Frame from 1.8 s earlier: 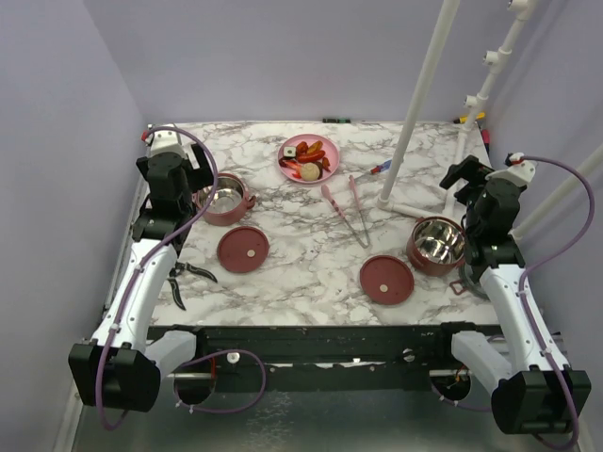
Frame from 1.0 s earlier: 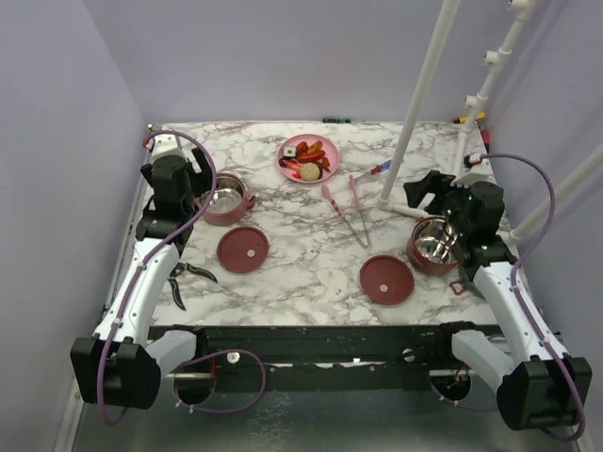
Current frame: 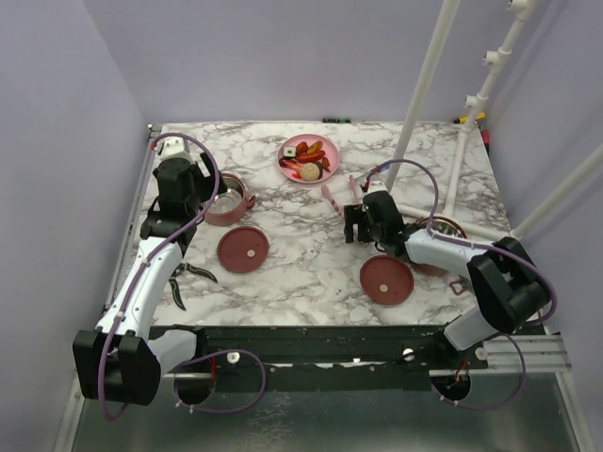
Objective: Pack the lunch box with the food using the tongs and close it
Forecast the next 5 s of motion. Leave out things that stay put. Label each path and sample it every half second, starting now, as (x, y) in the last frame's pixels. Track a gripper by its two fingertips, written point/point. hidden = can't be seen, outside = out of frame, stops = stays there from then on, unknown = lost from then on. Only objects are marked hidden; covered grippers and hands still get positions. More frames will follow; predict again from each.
pink-tipped metal tongs: (349, 209) (349, 209) (349, 209) (349, 209) (349, 209) (349, 209) (351, 206) (351, 195) (338, 177) (327, 183) (325, 185)
robot's right gripper: (345, 230)/(371, 226) (346, 228)/(369, 223) (344, 219)/(365, 215) (344, 216)/(362, 212) (342, 215)/(363, 211) (343, 218)/(365, 213) (346, 215)/(361, 212) (347, 204)/(361, 201) (335, 185)/(349, 182) (325, 198)/(338, 195) (322, 199)/(334, 196)

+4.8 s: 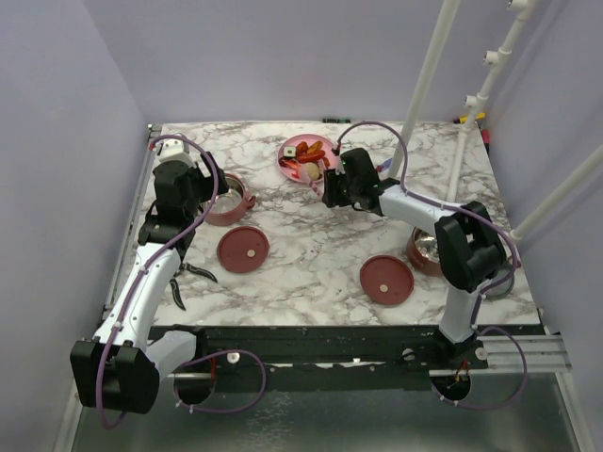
pink-tipped metal tongs: (325, 186) (325, 185) (326, 184) (320, 193) (280, 202) (249, 207) (267, 199) (300, 183) (315, 178) stops
round beige rice ball: (310, 171) (310, 168) (310, 165) (300, 170) (256, 183) (221, 194) (219, 203) stops
robot's left gripper: (192, 179)/(221, 171) (193, 179)/(223, 171) (193, 179)/(223, 171) (192, 179)/(222, 171) (173, 178)/(204, 168) stops
robot's right gripper: (323, 200)/(336, 197) (324, 199)/(333, 197) (326, 197)/(334, 195) (325, 200)/(332, 197) (270, 218)/(276, 213) (250, 218)/(260, 211) (250, 218)/(261, 210) (285, 198)/(298, 191) (316, 187)/(328, 183) stops

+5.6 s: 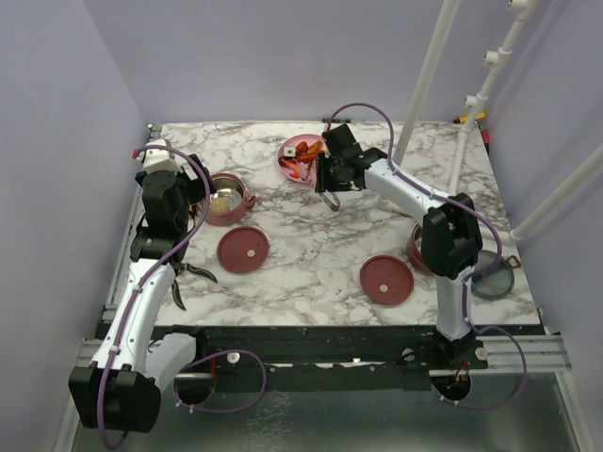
pink-tipped metal tongs: (318, 183) (318, 185) (321, 184) (319, 181) (320, 182) (321, 180) (324, 177) (345, 195) (385, 219) (427, 240) (436, 252)
small orange-red food piece: (316, 168) hidden (313, 169) (313, 169) (313, 169) (313, 167) (316, 164) (335, 178) (359, 191) hidden hidden
robot's right gripper: (317, 191)/(328, 190) (317, 194)/(328, 193) (322, 194)/(333, 192) (317, 190)/(328, 188) (318, 192)/(327, 190) (318, 191)/(325, 189) (321, 182)/(327, 181) (341, 202)/(348, 201) (399, 223)/(407, 224) (431, 246)/(440, 248) (433, 255)/(443, 257)

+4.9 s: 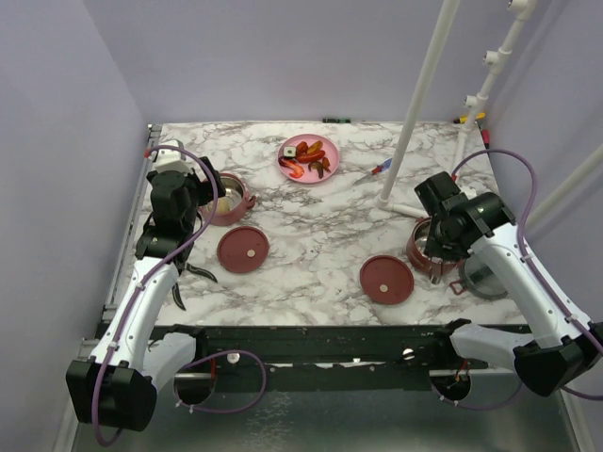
pink-tipped metal tongs: (436, 251) (434, 252) (423, 252) (403, 248) (381, 243) (365, 229) (364, 194) (328, 170) (316, 165) stops
pink steel-lined lunch box bowl: (436, 246) (436, 246) (432, 245) (411, 239) (383, 231) (364, 230) stops
round maroon lid: (386, 280) (386, 280) (386, 280) (381, 282) (374, 286) stops
small orange-red food piece: hidden (420, 243) hidden hidden (368, 236) (349, 235) stops
robot's right gripper: (434, 255)/(442, 257) (432, 256)/(444, 259) (417, 260)/(428, 262) (399, 255)/(409, 257) (376, 250)/(384, 251) (362, 239)/(369, 240) (362, 208)/(371, 208) (327, 181)/(336, 179) (312, 171)/(322, 171) (307, 171)/(318, 171) (306, 175)/(316, 175)

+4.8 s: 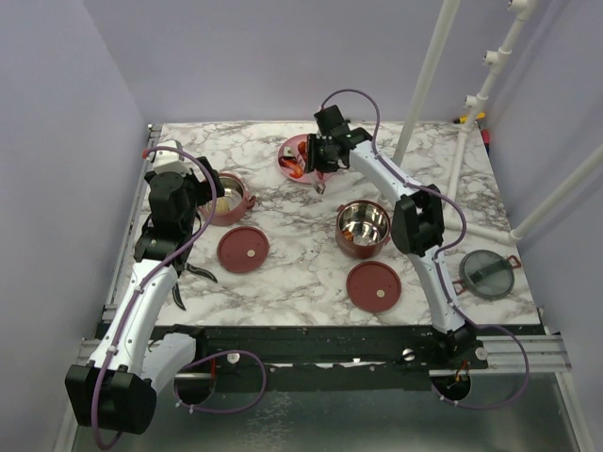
pink-tipped metal tongs: (314, 167) (314, 169) (314, 169) (317, 161) (326, 164) (346, 181) (377, 210) (381, 226) (378, 222) (346, 201) (315, 180)
orange-brown chicken drumstick: (302, 149) (302, 149) (302, 149) (305, 144) (310, 148) (326, 165) (356, 191) (361, 216) (363, 228) stops
robot's right gripper: (305, 173)/(316, 173) (312, 176)/(319, 176) (311, 177)/(318, 177) (314, 157)/(320, 157) (326, 177)/(331, 176) (348, 189)/(353, 188) (379, 221)/(385, 221) (380, 238)/(391, 237) (375, 231)/(387, 230) (337, 204)/(348, 202) (314, 189)/(324, 186)

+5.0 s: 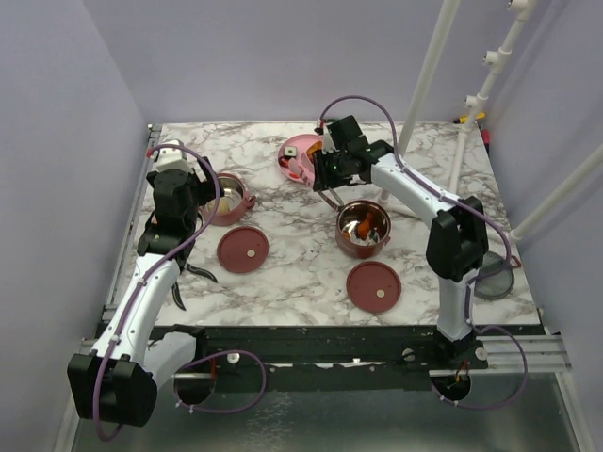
pink-tipped metal tongs: (315, 180) (315, 179) (315, 178) (311, 175) (314, 176) (314, 162) (306, 169) (303, 175) (303, 176) (302, 177) (302, 165)
robot's right gripper: (314, 189)/(324, 186) (312, 187)/(321, 184) (314, 189)/(322, 186) (311, 185)/(319, 183) (313, 185)/(319, 182) (312, 170)/(317, 168) (304, 179)/(310, 177) (303, 186)/(311, 184) (302, 185)/(309, 184) (301, 186)/(308, 185) (302, 176)/(307, 175)

